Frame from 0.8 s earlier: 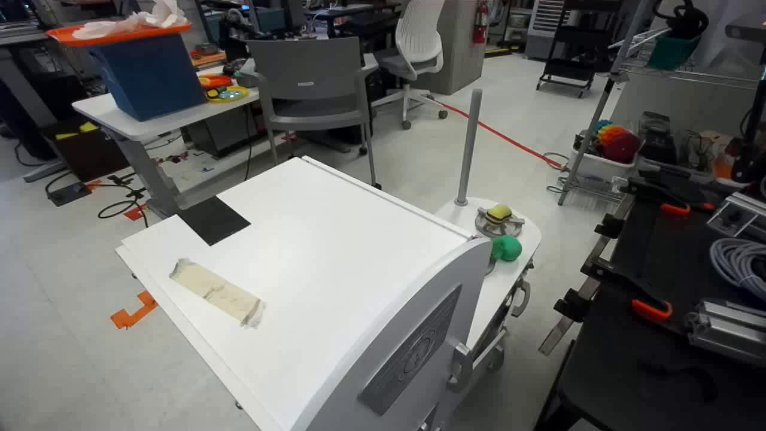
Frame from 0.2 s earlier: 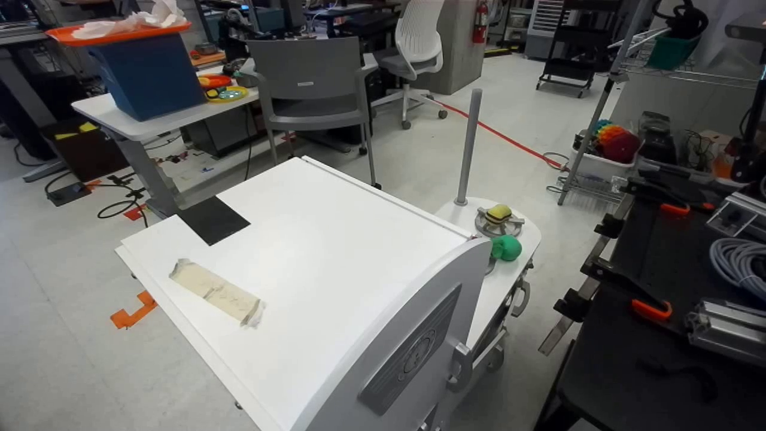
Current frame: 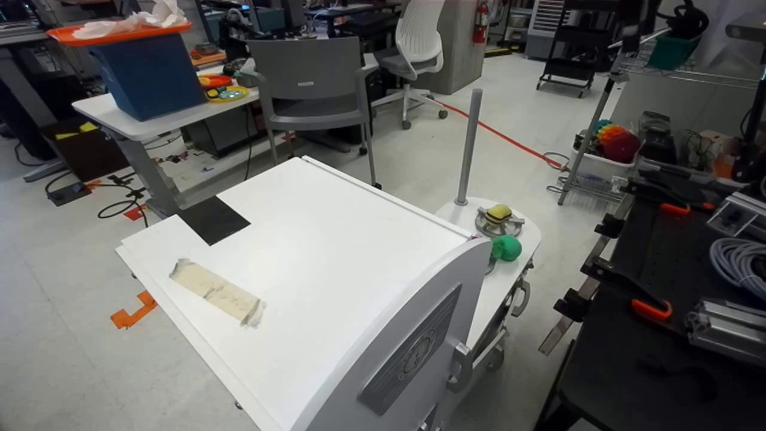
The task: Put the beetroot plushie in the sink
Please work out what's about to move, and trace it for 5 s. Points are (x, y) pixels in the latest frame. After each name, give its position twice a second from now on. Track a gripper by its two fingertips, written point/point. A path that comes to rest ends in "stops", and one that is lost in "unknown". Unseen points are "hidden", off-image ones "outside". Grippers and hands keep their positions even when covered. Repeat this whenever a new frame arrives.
beetroot plushie: (486, 256) (486, 256) (486, 256) (486, 256) (486, 256) (486, 256) (486, 257) (488, 264) (485, 276) (478, 284) hidden
gripper: (644, 36)/(630, 52) (560, 144)/(544, 165) (526, 198)/(511, 219) (505, 219)/(491, 241) (488, 230)/(475, 252) (478, 246)/(471, 257) (477, 253)/(474, 258) (478, 270)/(477, 276) (472, 285)/(472, 290) (462, 291)/(463, 296) (454, 300)/(455, 305)

